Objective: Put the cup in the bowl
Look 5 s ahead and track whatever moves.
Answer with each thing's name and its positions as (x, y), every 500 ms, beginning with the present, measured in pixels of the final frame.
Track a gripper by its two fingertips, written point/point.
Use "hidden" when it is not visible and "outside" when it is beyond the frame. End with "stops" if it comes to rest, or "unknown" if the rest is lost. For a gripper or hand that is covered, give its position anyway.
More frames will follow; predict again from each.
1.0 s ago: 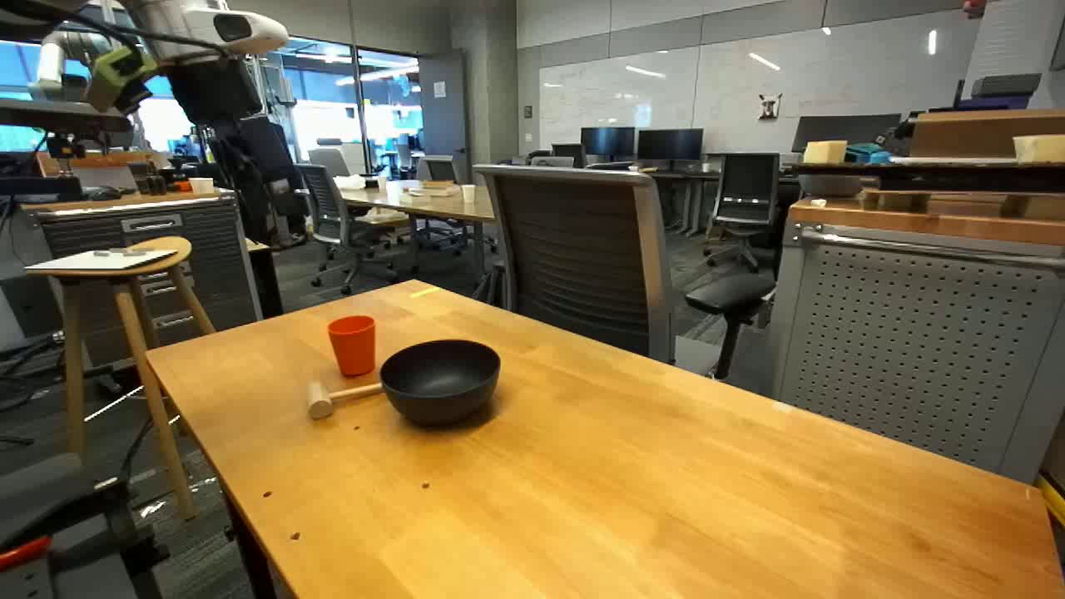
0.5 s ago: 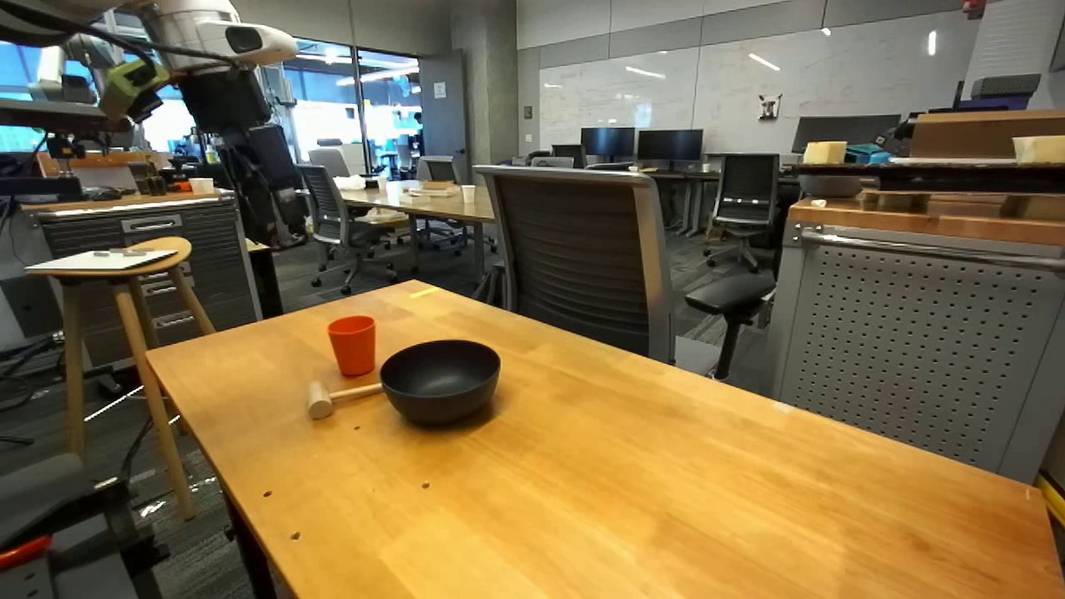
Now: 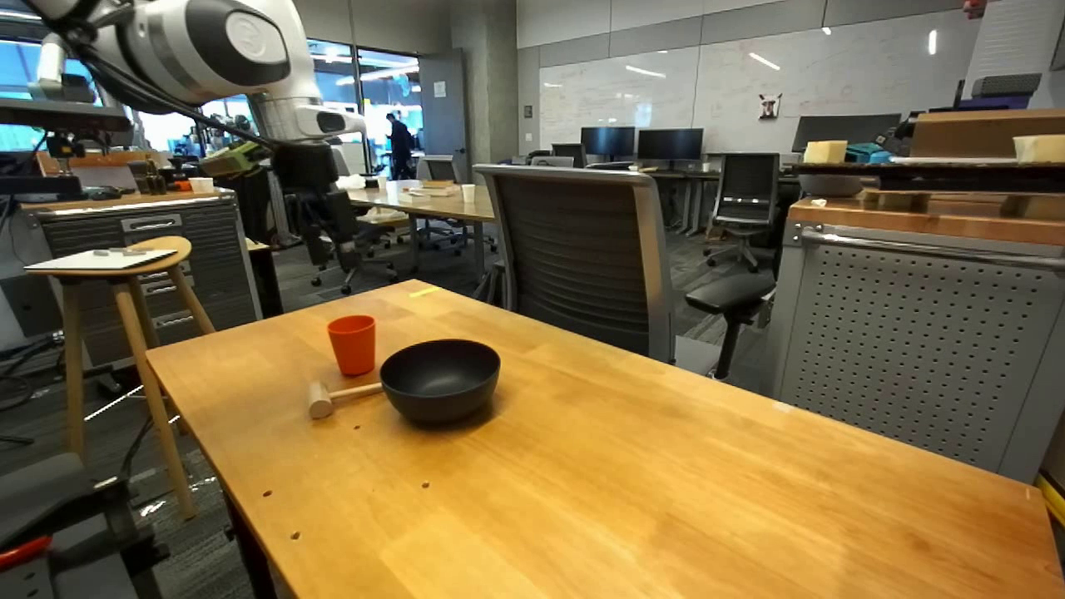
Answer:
orange cup: (353, 344) (353, 344) (350, 345) (348, 346) (351, 335) (368, 292) (390, 307) (412, 324) (432, 337) (447, 342) (434, 340)
black bowl: (441, 381) (441, 381) (441, 381) (441, 381) (441, 381) (441, 381) (441, 381) (441, 381) (442, 374) (446, 353) (445, 343)
gripper: (350, 268)/(322, 264) (384, 310)/(356, 300) (381, 355)/(357, 337) (367, 369)/(357, 360) (359, 355)/(358, 354) (382, 303)/(381, 303) (398, 300)/(398, 300) (420, 339)/(420, 339) (440, 343)/(440, 343) (463, 350)/(462, 349) (447, 351)/(444, 346)

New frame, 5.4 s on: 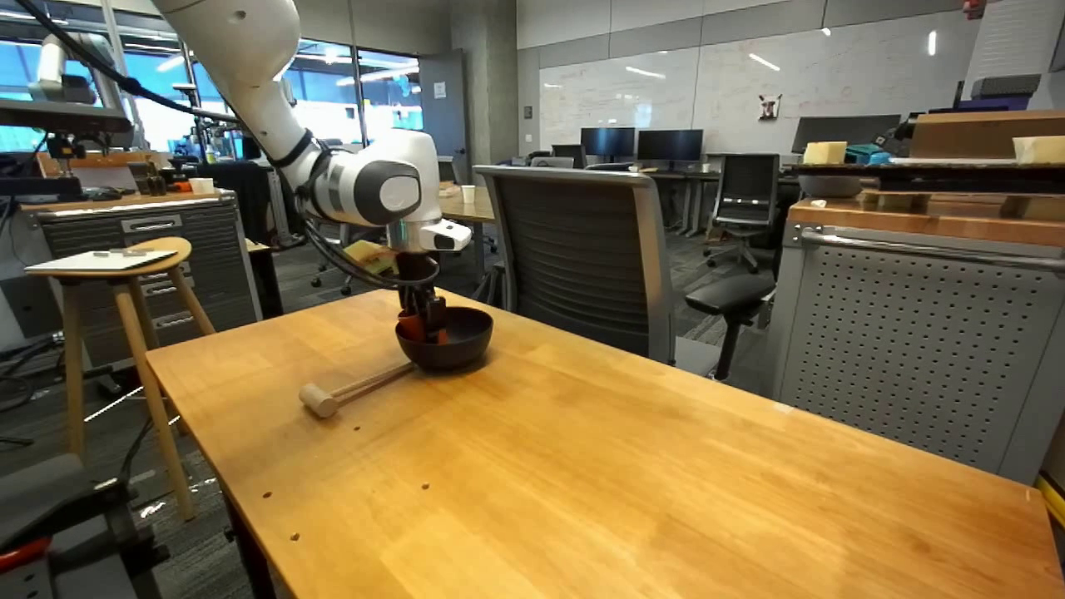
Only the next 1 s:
gripper: (433, 348)/(418, 336) (430, 272)/(408, 273) (356, 180)/(325, 199)

